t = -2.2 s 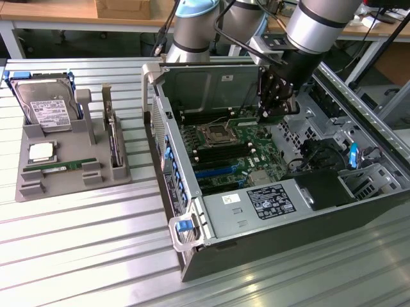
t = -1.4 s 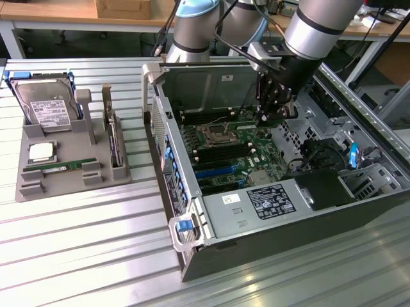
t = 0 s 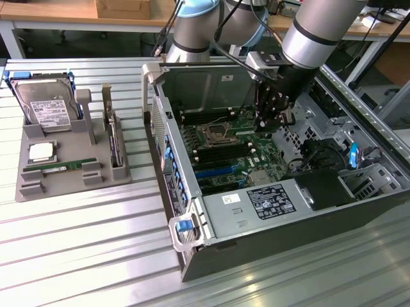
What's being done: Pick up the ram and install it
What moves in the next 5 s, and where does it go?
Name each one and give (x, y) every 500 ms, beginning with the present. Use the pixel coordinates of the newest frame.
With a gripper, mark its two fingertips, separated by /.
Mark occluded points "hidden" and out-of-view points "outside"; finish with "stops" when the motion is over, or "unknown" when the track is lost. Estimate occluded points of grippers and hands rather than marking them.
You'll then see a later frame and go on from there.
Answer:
green RAM stick: (252, 131) (251, 133) (250, 135) (250, 136) (250, 137) (249, 139) (249, 140) (249, 141) (249, 143) stops
gripper: (257, 129)/(258, 130) (257, 130)/(257, 131) (256, 132)/(257, 133) (256, 133)/(256, 134) (255, 135)/(256, 136) (255, 137)/(255, 137) (255, 138)/(255, 139) (254, 139)/(255, 140) (254, 140)/(254, 141) stops

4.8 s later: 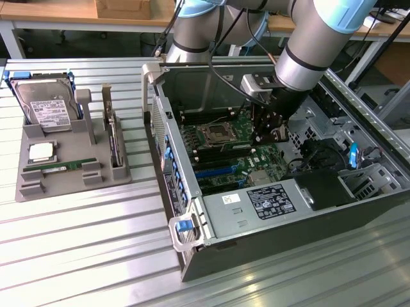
green RAM stick: (249, 145) (248, 146) (245, 146) (241, 147) (238, 148) (235, 148) (233, 149) (230, 149) (228, 149) stops
gripper: (253, 142)/(254, 143) (252, 143)/(253, 144) (250, 143)/(251, 144) (246, 144)/(246, 145) (243, 145)/(244, 146) (240, 147)/(241, 147) (237, 146)/(237, 147) (234, 147)/(235, 148) stops

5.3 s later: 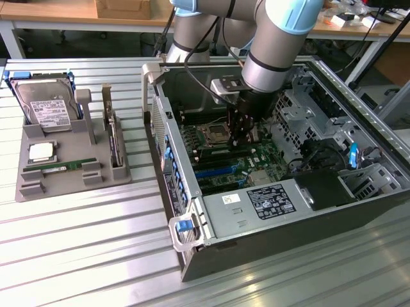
gripper: (232, 148)/(232, 148) (232, 148)/(232, 148) (232, 148)/(232, 149) (231, 149)/(232, 150) (231, 149)/(232, 150) (232, 149)/(233, 150) (232, 150)/(232, 151) (232, 150)/(232, 151) (232, 147)/(234, 150) (233, 145)/(234, 146) (242, 144)/(243, 144)

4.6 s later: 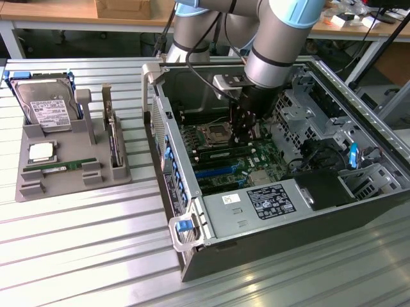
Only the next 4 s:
gripper: (234, 145)/(234, 146) (247, 144)/(247, 144) (259, 142)/(259, 142) (267, 140)/(267, 140) (272, 133)/(272, 133) (272, 132)/(272, 132) (270, 132)/(271, 132) (265, 134)/(265, 134) (258, 138)/(259, 138)

